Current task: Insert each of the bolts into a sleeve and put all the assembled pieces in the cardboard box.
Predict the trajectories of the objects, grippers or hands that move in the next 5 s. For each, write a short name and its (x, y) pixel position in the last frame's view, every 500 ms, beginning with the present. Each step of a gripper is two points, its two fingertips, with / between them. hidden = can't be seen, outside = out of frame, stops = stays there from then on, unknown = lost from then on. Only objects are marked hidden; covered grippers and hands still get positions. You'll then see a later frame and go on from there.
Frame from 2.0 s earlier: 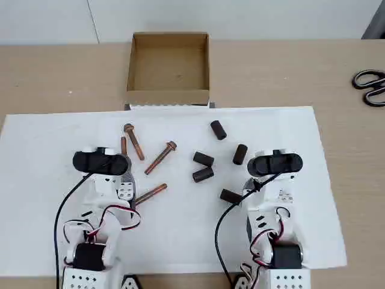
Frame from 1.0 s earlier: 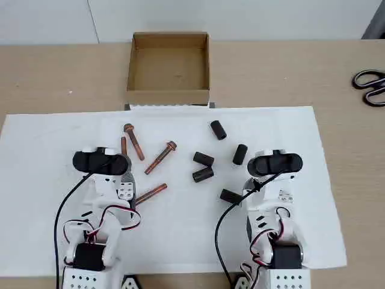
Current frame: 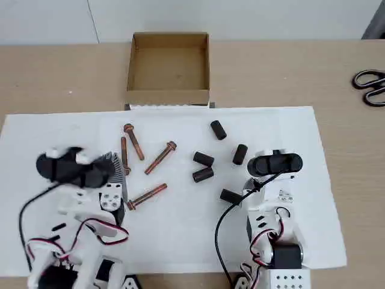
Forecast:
left gripper: (111, 152)/(116, 153) (75, 127)/(81, 127) (55, 130)/(60, 130) (59, 140)/(64, 140) (65, 146)/(70, 146) (73, 157)/(78, 157) (74, 158)/(79, 158) (76, 166)/(82, 166) (76, 166)/(82, 166) (76, 166)/(82, 166) (76, 159)/(81, 159)
right gripper: (251, 160)/(256, 159) (251, 160)/(255, 159) (246, 161)/(250, 160) (239, 153)/(244, 152) (239, 125)/(247, 123) (227, 120)/(240, 117) (220, 125)/(236, 122) (208, 129)/(227, 123) (208, 135)/(228, 129) (214, 135)/(227, 130) (246, 130)/(259, 128)

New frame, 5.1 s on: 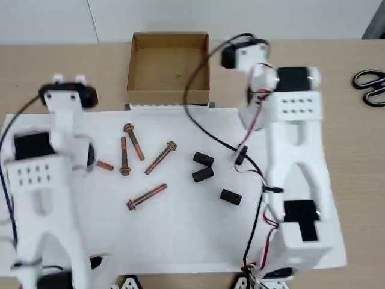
black cylindrical sleeve: hidden (288, 154) (297, 157) (296, 157) (296, 157) (296, 157) (296, 157) (296, 157) (296, 157) (297, 155) (302, 151)
copper-coloured bolt: (161, 157) (161, 157) (161, 157) (161, 157) (161, 157) (161, 157) (161, 157) (161, 157) (161, 157) (162, 155) (162, 142)
left gripper: (76, 158)/(81, 158) (119, 138)/(129, 137) (122, 140)/(138, 135) (123, 142)/(145, 134) (126, 144)/(145, 136) (134, 143)/(153, 142) (143, 143)/(161, 147) (150, 145)/(167, 152) (156, 149)/(173, 157) (160, 148)/(172, 155) (160, 135)/(168, 139)
right gripper: (253, 129)/(266, 127) (280, 151)/(294, 152) (290, 153)/(303, 156) (289, 153)/(303, 156) (289, 153)/(303, 156) (289, 153)/(303, 156) (289, 153)/(303, 156) (289, 153)/(303, 156) (289, 153)/(303, 156) (291, 152)/(304, 155) (295, 148)/(309, 151)

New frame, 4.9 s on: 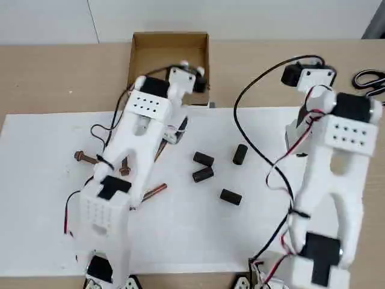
black cylindrical sleeve: (302, 149) (301, 156) hidden hidden (192, 185) hidden hidden hidden hidden (183, 179) hidden
copper-coloured bolt: (163, 145) (158, 128) (147, 133) (144, 140) (146, 149) (155, 157) (166, 165) (174, 172) (176, 174) (185, 172) (199, 162)
left gripper: (162, 138)/(169, 143) (154, 122)/(162, 124) (142, 126)/(153, 127) (136, 132)/(148, 130) (134, 139)/(144, 135) (144, 148)/(156, 146) (157, 159)/(171, 157) (167, 167)/(183, 167) (163, 167)/(184, 174) (146, 163)/(166, 174) (121, 154)/(126, 154)
right gripper: (295, 146)/(309, 149) (294, 157)/(307, 155) (272, 163)/(285, 160) (238, 174)/(250, 167) (195, 187)/(206, 177) (184, 187)/(193, 177) (179, 185)/(188, 174) (175, 182)/(185, 171) (176, 183)/(185, 171) (183, 179)/(193, 169) (196, 162)/(208, 154)

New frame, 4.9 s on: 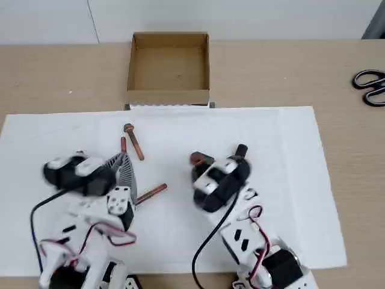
copper-coloured bolt: (199, 162) hidden (177, 53) (169, 49) hidden (189, 67) stops
right gripper: (195, 171)/(206, 162) (202, 128)/(214, 122) (179, 63)/(191, 58) (171, 57)/(185, 52) (173, 58)/(193, 51) (186, 89)/(204, 82) (198, 136)/(215, 130) (213, 144)/(230, 139) (227, 152)/(246, 149) (232, 155)/(250, 152) (235, 155)/(248, 154)

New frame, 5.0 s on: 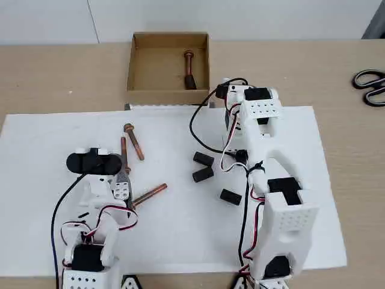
black cylindrical sleeve: (242, 155) (242, 155) (245, 141) hidden hidden hidden hidden hidden hidden hidden (273, 180)
copper-coloured bolt: (134, 141) (134, 141) (134, 141) (134, 141) (134, 141) (134, 141) (134, 141) (134, 141) (136, 132) (131, 127) (116, 129)
left gripper: (115, 156)/(120, 155) (115, 156)/(120, 155) (114, 153)/(120, 153) (105, 140)/(118, 138) (108, 132)/(125, 128) (122, 135)/(138, 128) (125, 141)/(140, 134) (128, 143)/(139, 139) (131, 134)/(140, 130) (126, 127)/(135, 124) (111, 125)/(121, 123)
right gripper: (235, 155)/(248, 154) (235, 155)/(248, 154) (242, 144)/(255, 143) (259, 164)/(273, 163) (269, 175)/(283, 175) (268, 176)/(282, 176) (268, 178)/(282, 178) (268, 178)/(282, 178) (268, 179)/(282, 178) (269, 180)/(283, 179) (266, 182)/(280, 179)

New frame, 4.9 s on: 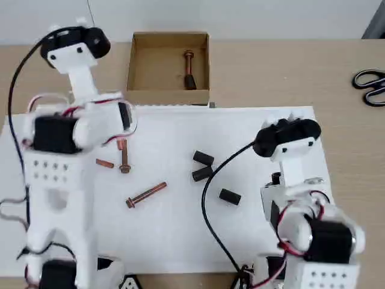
black cylindrical sleeve: (277, 181) (254, 177) hidden (170, 188) (170, 187) (170, 186) hidden hidden hidden hidden (170, 186)
copper-coloured bolt: (118, 128) (108, 133) (109, 154) (132, 156) (148, 162) (153, 161) (156, 168) (159, 176) (162, 182) (167, 184) (175, 180)
left gripper: (113, 123)/(122, 122) (103, 133)/(115, 131) (103, 151)/(114, 147) (123, 151)/(135, 146) (140, 155)/(151, 152) (147, 154)/(157, 151) (150, 162)/(162, 160) (153, 173)/(167, 172) (152, 177)/(167, 178) (146, 171)/(162, 175) (132, 164)/(144, 167)
right gripper: (271, 182)/(285, 180) (247, 179)/(260, 175) (193, 190)/(204, 181) (170, 193)/(179, 181) (165, 193)/(174, 181) (164, 191)/(174, 179) (164, 191)/(173, 179) (163, 192)/(172, 180) (163, 192)/(172, 180) (164, 192)/(173, 179) (170, 187)/(179, 175)

